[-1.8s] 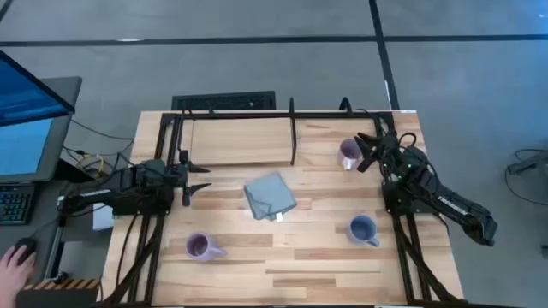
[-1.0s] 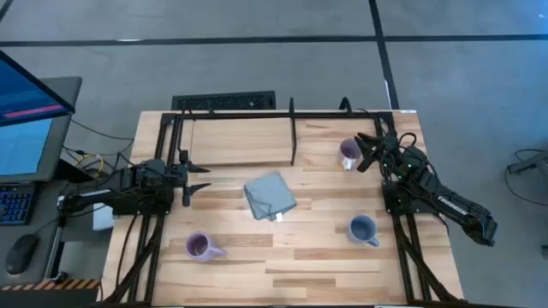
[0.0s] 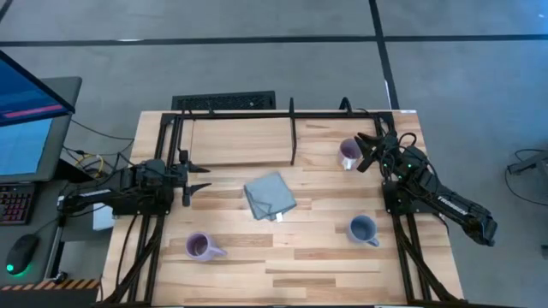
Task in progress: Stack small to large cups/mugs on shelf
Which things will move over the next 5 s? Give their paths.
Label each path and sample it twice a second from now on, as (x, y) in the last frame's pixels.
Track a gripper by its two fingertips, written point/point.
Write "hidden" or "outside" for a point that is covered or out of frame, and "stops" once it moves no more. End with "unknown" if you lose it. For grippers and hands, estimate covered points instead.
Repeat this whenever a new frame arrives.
robot's left gripper: (210, 170)/(211, 181) (210, 170)/(211, 181) (210, 170)/(211, 181) (210, 170)/(211, 181) (210, 170)/(211, 181) (210, 169)/(211, 181) (209, 166)/(210, 179) (209, 161)/(210, 173) (207, 156)/(210, 167) (208, 163)/(209, 175) (206, 174)/(203, 182)

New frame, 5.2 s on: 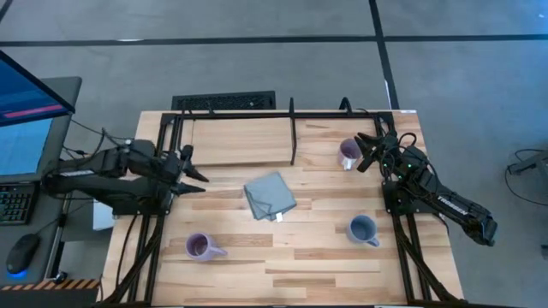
robot's left gripper: (209, 180)/(206, 187) (216, 183)/(214, 191) (222, 171)/(220, 183) (218, 174)/(215, 192) (205, 202)/(203, 217) (186, 214)/(194, 225) (185, 233)/(196, 244) (192, 236)/(199, 250) (196, 234)/(204, 247) (198, 234)/(205, 248) (193, 233)/(202, 246)

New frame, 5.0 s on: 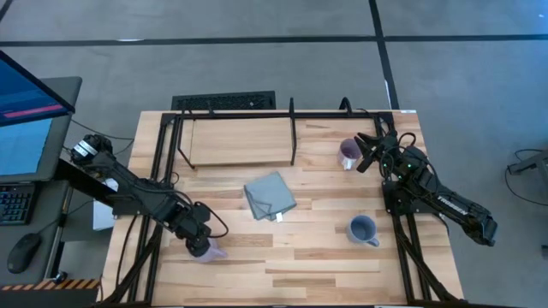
lavender mug: (203, 247) (203, 247) (203, 247) (204, 247) (206, 243) (212, 230) (222, 210) (223, 203) (223, 194) (220, 174) (217, 154)
robot's left gripper: (193, 233)/(202, 246) (196, 232)/(201, 238) (200, 230)/(203, 235) (198, 238)/(198, 240) (204, 231)/(204, 233) (211, 217)/(211, 219) (222, 197)/(222, 198) (224, 189)/(224, 191) (220, 184)/(220, 186) (212, 158)/(212, 160) (211, 139)/(210, 140)

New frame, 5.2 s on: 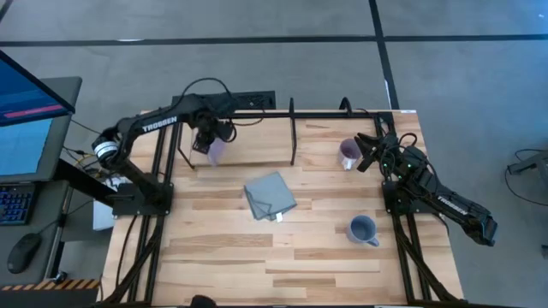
robot's left gripper: (215, 131)/(214, 133) (218, 124)/(217, 126) (221, 126)/(220, 127) (217, 125)/(216, 127) (219, 124)/(218, 127) (220, 124)/(219, 126) (220, 123)/(219, 126) (222, 125)/(221, 128) (222, 123)/(220, 130) (223, 120)/(220, 127) (218, 118)/(216, 126)

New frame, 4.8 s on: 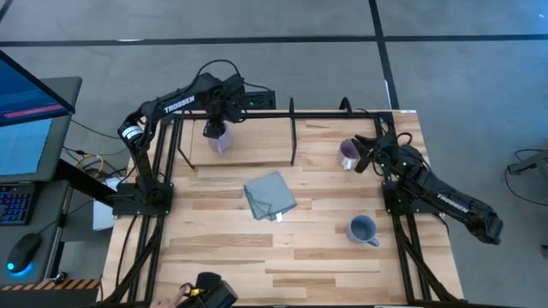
robot's left gripper: (220, 118)/(218, 126) (217, 113)/(215, 121) (231, 114)/(231, 122) (239, 119)/(239, 127) (235, 121)/(235, 129) (230, 122)/(230, 130) (237, 122)/(237, 129) (237, 123)/(237, 130) (229, 124)/(229, 131) (227, 126)/(227, 133) (225, 127)/(225, 134)

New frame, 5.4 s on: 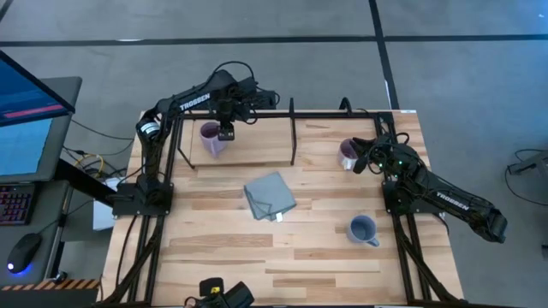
robot's left gripper: (223, 125)/(224, 132) (223, 126)/(223, 133) (224, 127)/(224, 135) (225, 128)/(225, 135) (252, 122)/(251, 129) (248, 85)/(246, 94) (223, 95)/(220, 106) (206, 118)/(206, 129) (201, 137)/(202, 146) (200, 142)/(203, 150) (202, 141)/(206, 149)

